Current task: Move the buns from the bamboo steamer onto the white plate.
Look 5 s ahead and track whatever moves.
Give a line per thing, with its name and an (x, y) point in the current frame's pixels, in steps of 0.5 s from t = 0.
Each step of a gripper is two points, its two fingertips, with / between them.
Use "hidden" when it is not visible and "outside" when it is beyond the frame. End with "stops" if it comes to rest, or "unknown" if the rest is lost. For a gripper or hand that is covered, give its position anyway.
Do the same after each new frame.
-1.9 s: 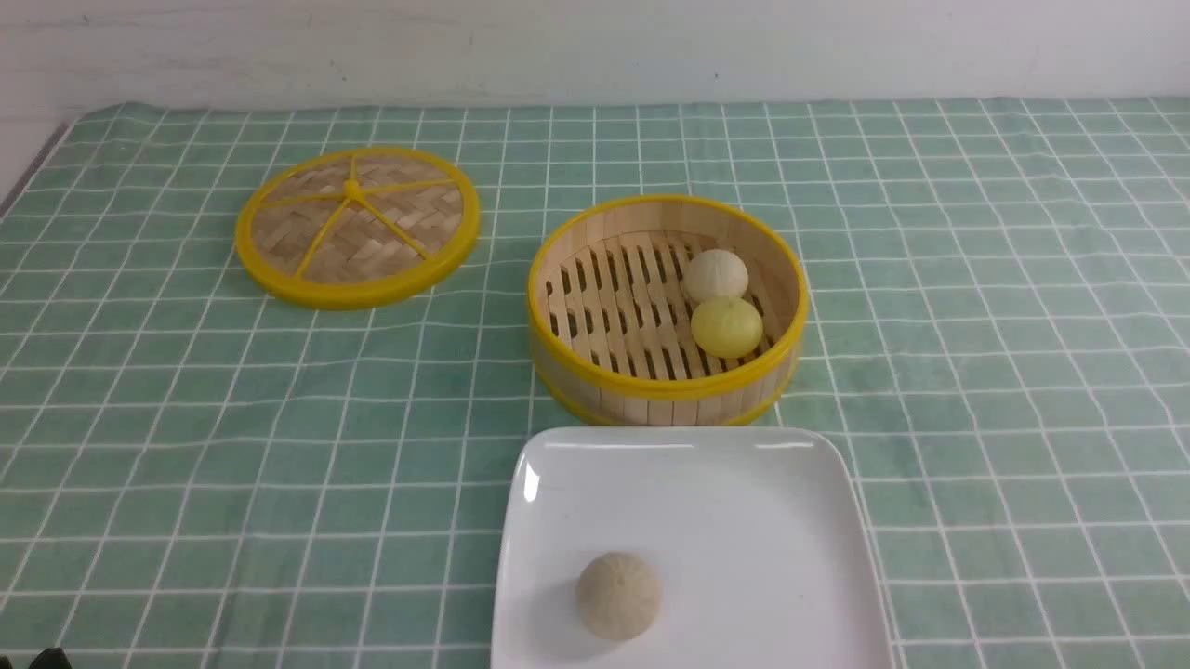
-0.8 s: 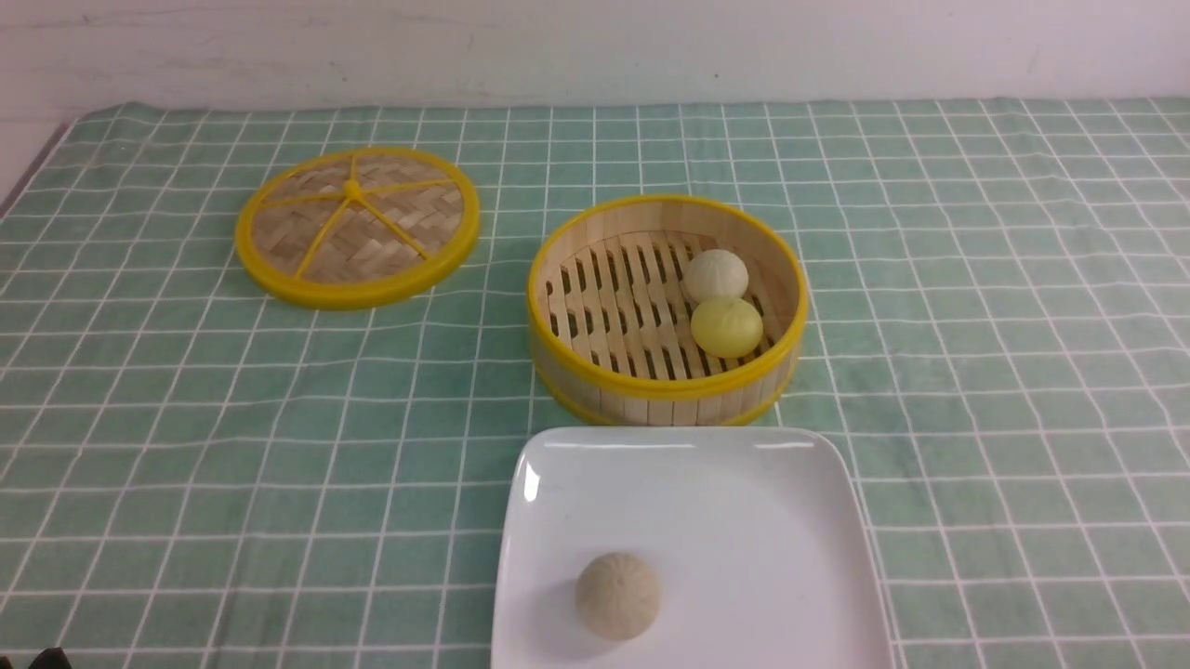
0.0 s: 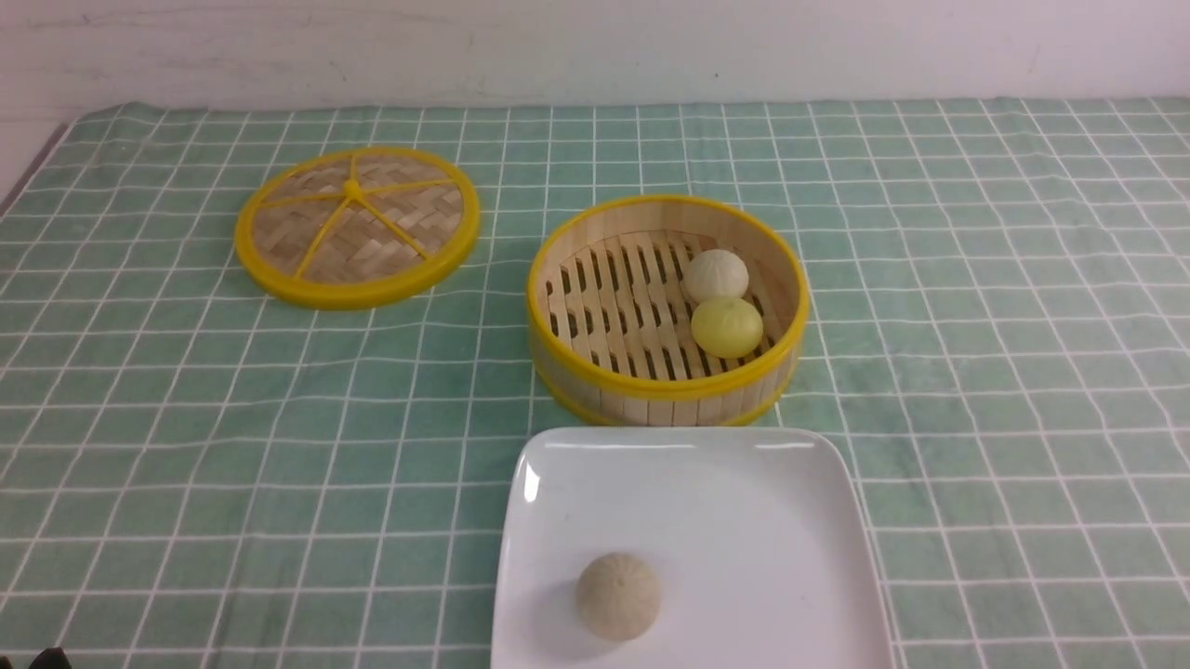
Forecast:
yellow bun: (727, 327) (727, 327) (727, 327) (727, 327) (740, 323) (787, 319) (770, 466) (761, 554) (761, 554) (761, 554) hidden
white bun: (716, 279) (716, 279) (716, 279) (716, 279) (716, 279) (716, 279) (716, 279) (716, 279) (716, 279) (720, 284) (758, 487)
black robot gripper: outside outside (917, 483)/(911, 457) (731, 314)/(716, 269) (744, 324)/(707, 291) (789, 306)/(757, 262) (747, 431)/(730, 399) (714, 416)/(690, 393) (701, 283)/(651, 267) (721, 295)/(654, 288) (751, 485)/(697, 469)

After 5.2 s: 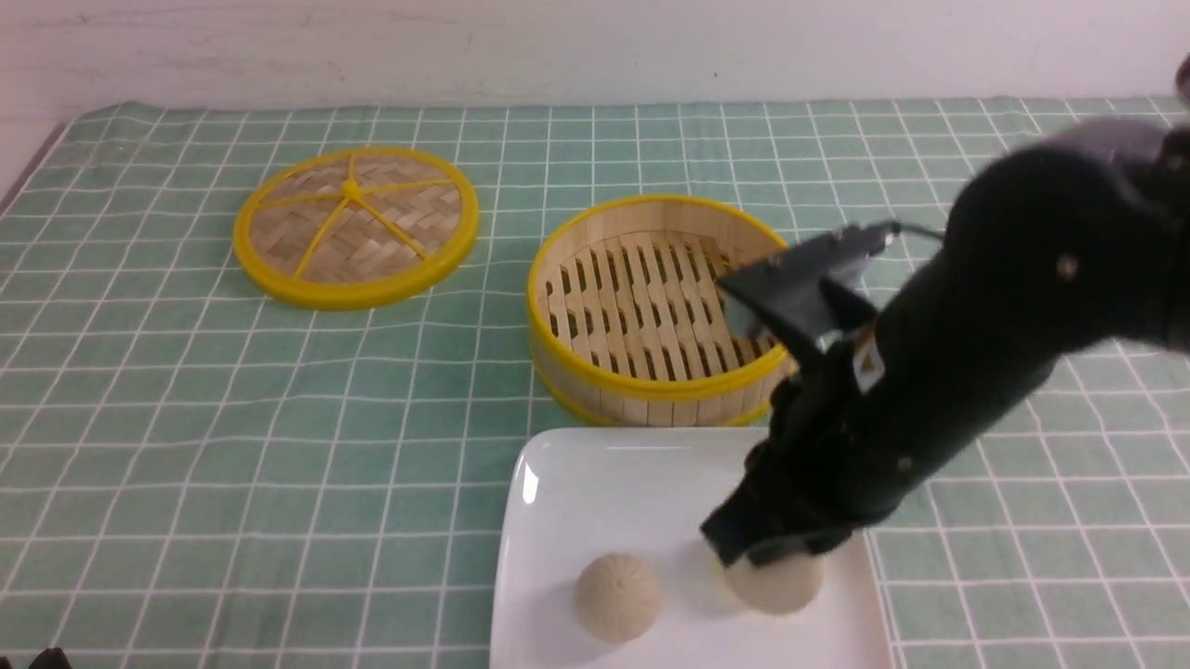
white bun: (773, 569) (733, 626) (751, 632) stops
black robot gripper: (762, 561)/(714, 541) (684, 660)/(703, 598) (874, 561)/(844, 530) (1132, 531)/(1123, 494) (1075, 538)/(1067, 502) (1017, 544)/(1011, 509) (1110, 563)/(1106, 530) outside outside outside outside

